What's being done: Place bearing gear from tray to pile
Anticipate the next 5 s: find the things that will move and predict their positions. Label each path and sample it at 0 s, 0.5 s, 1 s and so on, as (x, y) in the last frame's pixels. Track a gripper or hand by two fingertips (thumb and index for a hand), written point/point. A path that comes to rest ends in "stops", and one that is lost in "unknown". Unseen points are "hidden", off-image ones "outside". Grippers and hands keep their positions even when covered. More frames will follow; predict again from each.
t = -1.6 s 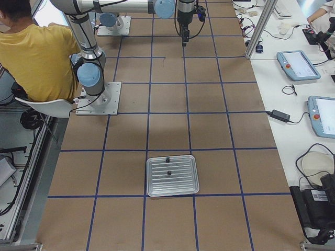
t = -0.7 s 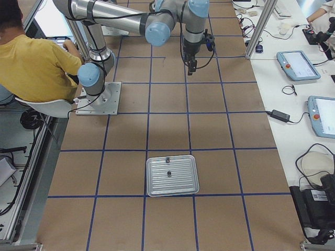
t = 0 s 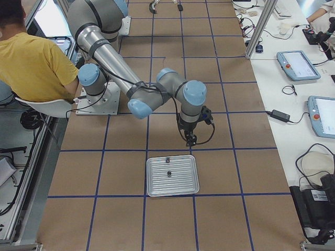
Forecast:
small black bearing gear: (169, 173) hidden hidden hidden hidden hidden hidden hidden (175, 169) (178, 128) (177, 84)
hand on the right: outside outside (66, 81)/(73, 79) (53, 61)/(61, 58) (43, 47)/(48, 43) (34, 40)/(34, 37) (41, 46)/(42, 44) (52, 56)/(56, 56) (62, 66)/(69, 68) (57, 65)/(61, 65) (53, 64)/(56, 61)
robot's right gripper: (181, 130)/(188, 146) (172, 157)/(178, 174) (169, 165)/(175, 181) (169, 167)/(174, 182) (169, 169)/(173, 181) (169, 169)/(173, 181) (169, 171)/(172, 179) (169, 173)/(171, 178) (175, 166)/(176, 170) (188, 117)/(189, 120) (184, 72)/(185, 75)

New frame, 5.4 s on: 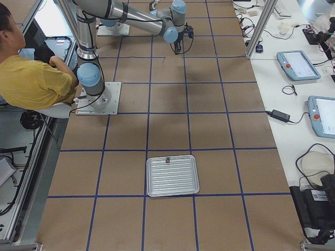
small black bearing gear: (175, 53) (173, 53) (171, 53) hidden hidden hidden (171, 53) (171, 53) (171, 53) (175, 46) (180, 37)
hand on the right: (51, 64)/(52, 59) (51, 61)/(52, 56) (50, 59)/(52, 53) (50, 58)/(52, 53) (52, 59)/(55, 55) (59, 61)/(64, 61) (64, 64)/(71, 65) (67, 65)/(73, 64) (67, 63)/(74, 63) (56, 56)/(62, 53) (43, 46)/(46, 40)
robot's left gripper: outside outside outside (177, 4)/(178, 11) (178, 27)/(178, 34) (176, 39)/(175, 46) (174, 45)/(172, 52) (172, 46)/(170, 54) (172, 48)/(170, 54) (171, 51)/(171, 54) (174, 48)/(174, 50)
robot's right gripper: (176, 52)/(177, 54) (170, 49)/(171, 52) (179, 52)/(182, 60) (182, 73)/(189, 83) (173, 108)/(184, 119) (163, 142)/(178, 150) (167, 155)/(184, 158) (163, 159)/(180, 160) (162, 160)/(178, 161) stops

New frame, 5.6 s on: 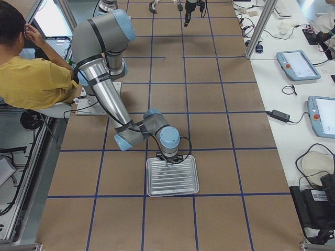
small black bearing gear: (167, 160) (175, 131) (182, 102) (189, 73) (183, 64) (176, 56) (172, 51) stops
hand on the right: (27, 35)/(26, 25) (27, 35)/(26, 25) (28, 35)/(26, 26) (28, 36)/(26, 27) (27, 36)/(25, 27) (27, 37)/(25, 27) (26, 37)/(24, 26) (27, 37)/(24, 28) (28, 38)/(24, 32) outside outside
robot's left gripper: (186, 23)/(186, 25) (186, 6)/(186, 8) outside (171, 1)/(172, 2) (171, 3)/(171, 4) (170, 1)/(171, 5) outside/(175, 3) (188, 7)/(189, 14) (187, 23)/(188, 31) (183, 30)/(183, 38) (177, 37)/(176, 45)
robot's right gripper: (167, 162)/(172, 163) (172, 156)/(176, 158) (186, 116)/(190, 118) (189, 74)/(191, 77) (177, 51)/(177, 53) (173, 49)/(173, 52) (183, 46)/(185, 55) (186, 37)/(189, 48) (183, 29)/(187, 39) (183, 29)/(188, 39) (184, 33)/(188, 44)

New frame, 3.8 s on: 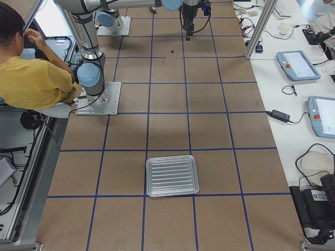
hand on the right: (28, 38)/(24, 32) outside outside outside outside (34, 50)/(30, 44) (53, 61)/(57, 59) (60, 64)/(67, 64) stops
robot's left gripper: (188, 18)/(189, 26) (184, 29)/(184, 36) (178, 35)/(178, 43) (174, 42)/(173, 50) (172, 45)/(171, 53) (172, 47)/(171, 52) (172, 49)/(171, 51) (178, 39)/(178, 41) (183, 13)/(183, 14) (175, 2)/(175, 4) (170, 3)/(170, 4)
robot's right gripper: (185, 30)/(187, 40) (182, 29)/(188, 39) (185, 32)/(190, 42) (181, 34)/(184, 44) (180, 34)/(183, 45) (181, 34)/(184, 45) (182, 35)/(185, 45) (184, 37)/(187, 47) stops

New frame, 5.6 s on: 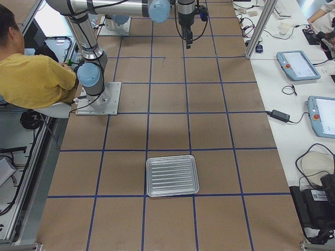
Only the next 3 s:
robot's left gripper: (170, 5)/(170, 6) (170, 6)/(170, 7) (170, 4)/(171, 7) outside/(177, 3) outside outside outside

